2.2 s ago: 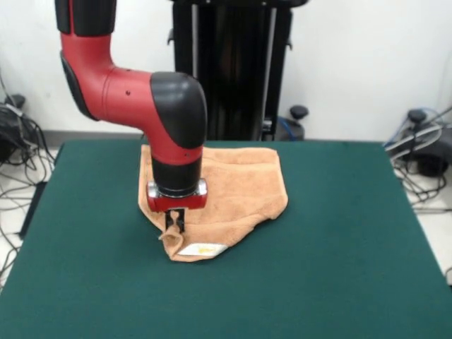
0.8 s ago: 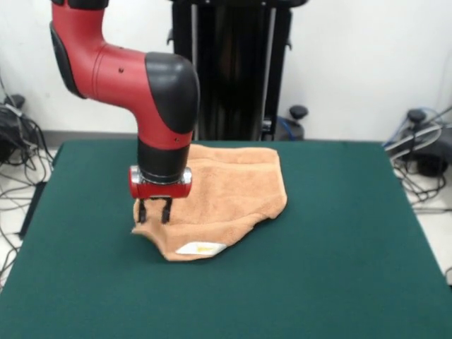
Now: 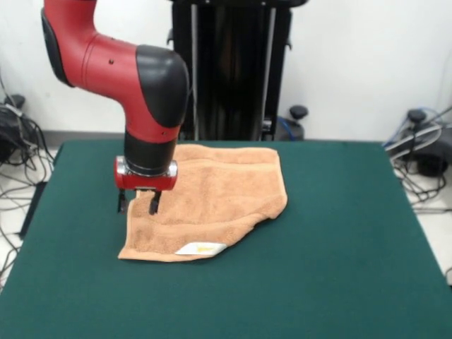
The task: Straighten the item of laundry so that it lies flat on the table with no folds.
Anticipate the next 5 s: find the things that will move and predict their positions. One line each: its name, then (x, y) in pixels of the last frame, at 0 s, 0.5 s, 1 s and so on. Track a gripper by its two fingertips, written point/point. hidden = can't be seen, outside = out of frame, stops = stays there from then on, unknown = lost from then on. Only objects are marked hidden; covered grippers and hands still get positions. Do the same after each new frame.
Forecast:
gripper: (150, 213)/(128, 213) (175, 228)/(152, 228) (208, 243)/(185, 243) (213, 245)/(189, 244) (230, 247)/(207, 247) (247, 258)/(225, 259) (247, 259)/(225, 259) (246, 258)/(224, 258) (239, 233)/(216, 233) (238, 207)/(215, 208) (246, 234)/(225, 235)

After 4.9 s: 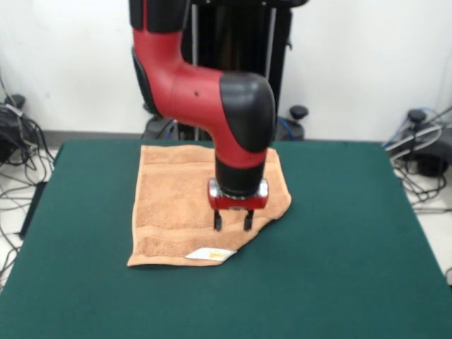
orange towel: (206, 203) (206, 202) (206, 203) (206, 203) (206, 203) (206, 203) (206, 203) (203, 203) (190, 198) (187, 195) (187, 195)
gripper: (245, 230)/(224, 231) (245, 237)/(224, 239) (245, 238)/(224, 239) (245, 238)/(224, 240) (245, 238)/(224, 239) (245, 238)/(224, 240) (245, 238)/(224, 240) (242, 237)/(221, 239) (212, 224)/(190, 226) (203, 221)/(183, 223) (204, 223)/(184, 226)

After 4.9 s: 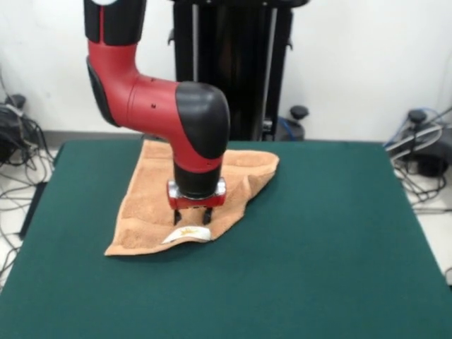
orange towel: (187, 195) (187, 194) (181, 190) (162, 180) (148, 172) (149, 172) (163, 172) (172, 178) stops
gripper: (204, 223)/(184, 226) (202, 221)/(182, 224) (193, 216)/(173, 219) (165, 204)/(145, 207) (136, 190)/(116, 193) (140, 192)/(120, 195) (163, 177)/(143, 181) (189, 134)/(168, 139) (201, 148)/(181, 154) (217, 204)/(198, 210) (217, 205)/(198, 210)

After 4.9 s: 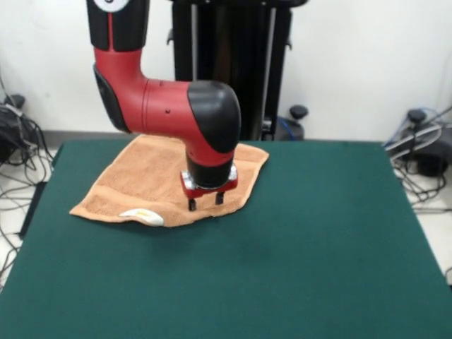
gripper: (217, 205)/(198, 210) (216, 201)/(196, 206) (202, 187)/(181, 191) (222, 223)/(198, 227) (248, 280)/(225, 284) (233, 283)/(210, 286) (232, 283)/(209, 287) (226, 275)/(203, 279) (196, 239)/(174, 242) (192, 218)/(171, 222) (198, 220)/(178, 224)

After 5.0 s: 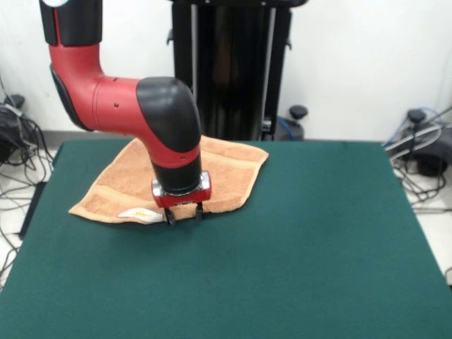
gripper: (198, 220)/(178, 224) (204, 215)/(183, 220) (213, 196)/(194, 201) (211, 187)/(191, 192) (211, 186)/(192, 191) (210, 143)/(192, 148) (208, 111)/(190, 117) (206, 174)/(188, 178) (211, 196)/(191, 198) (201, 184)/(181, 185) (190, 152)/(168, 153)

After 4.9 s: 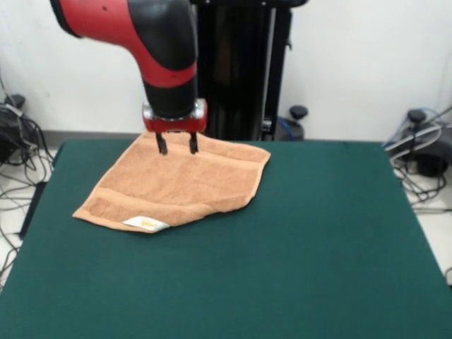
gripper: (191, 152)/(169, 154) (203, 186)/(180, 187) (227, 240)/(204, 242) (217, 254)/(195, 255) (210, 252)/(188, 254) (209, 252)/(187, 254) (209, 251)/(187, 252) (208, 249)/(186, 251) (210, 243)/(188, 246) (210, 242)/(189, 245) (220, 242)/(199, 246)

